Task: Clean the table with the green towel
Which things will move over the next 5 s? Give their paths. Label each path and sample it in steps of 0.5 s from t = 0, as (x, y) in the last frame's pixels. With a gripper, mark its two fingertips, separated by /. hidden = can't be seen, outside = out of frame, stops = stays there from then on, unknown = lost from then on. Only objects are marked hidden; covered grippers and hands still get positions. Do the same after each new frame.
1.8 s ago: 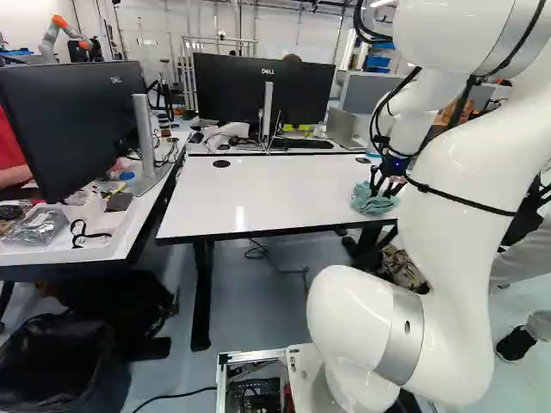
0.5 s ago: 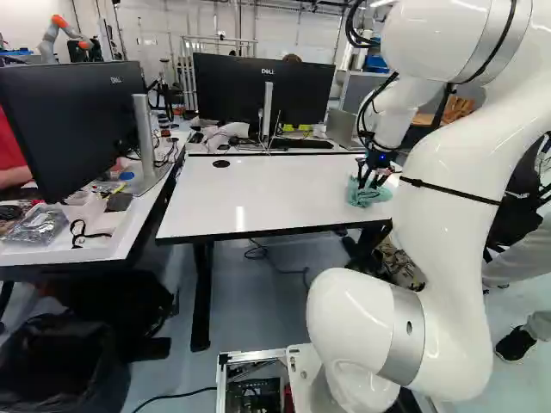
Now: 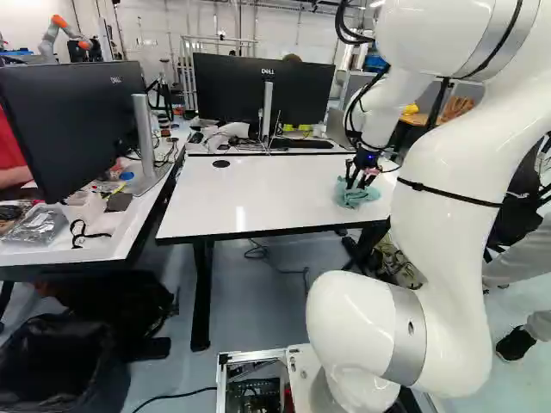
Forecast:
green towel: (356, 194) (350, 198) (355, 200) (363, 197) (372, 193) (368, 190) (356, 187) (347, 189) (341, 193) (339, 197) (336, 197)
robot's right gripper: (348, 194)/(354, 195) (344, 199)/(350, 200) (353, 202)/(359, 204) (363, 200)/(369, 201) (371, 196)/(376, 197) (362, 190)/(368, 191) (349, 188)/(355, 189) (338, 188)/(343, 189) (333, 193)/(339, 194) stops

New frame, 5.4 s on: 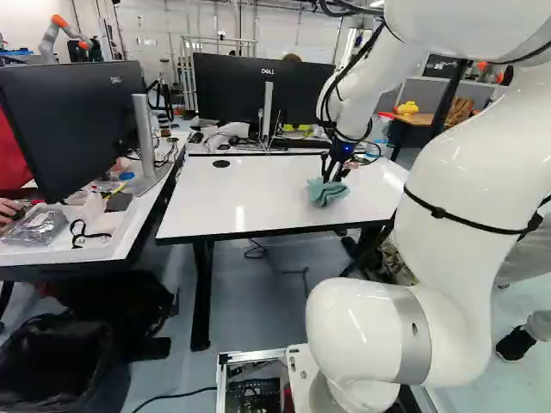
green towel: (326, 192) (313, 192) (307, 192) (302, 186) (296, 179) (285, 168) (271, 158) (256, 154) (242, 151) (228, 149) (218, 147)
robot's right gripper: (325, 187)/(331, 188) (312, 185)/(318, 186) (306, 186)/(312, 186) (306, 184)/(312, 184) (297, 173)/(303, 173) (283, 161)/(289, 161) (269, 150)/(275, 150) (255, 147)/(261, 147) (241, 145)/(247, 144) (227, 142)/(233, 142) (214, 140)/(220, 139)

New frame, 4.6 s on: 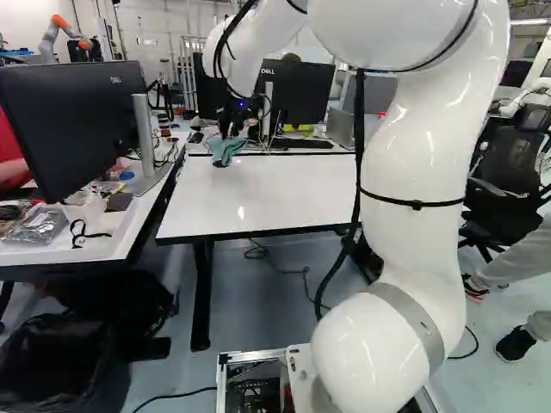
green towel: (226, 149) (216, 147) (205, 145) (202, 156) (207, 176) stops
robot's right gripper: (225, 142)/(230, 141) (212, 139)/(217, 139) (200, 137)/(206, 137) (196, 138)/(210, 136) (186, 135)/(220, 132) (194, 136)/(227, 133) (207, 137)/(240, 134) (220, 138)/(254, 136) (233, 141)/(267, 140) (245, 145)/(280, 144) (258, 149)/(294, 148)

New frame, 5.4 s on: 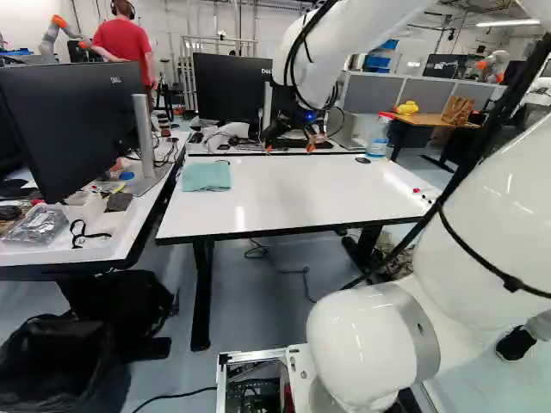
robot's right gripper: (269, 152)/(306, 152) (274, 153)/(312, 154) (274, 155)/(312, 155) (275, 158)/(311, 158) (275, 163)/(311, 163) (276, 170)/(311, 170) (278, 177)/(313, 177) (280, 182)/(316, 182) (282, 186)/(318, 186) stops

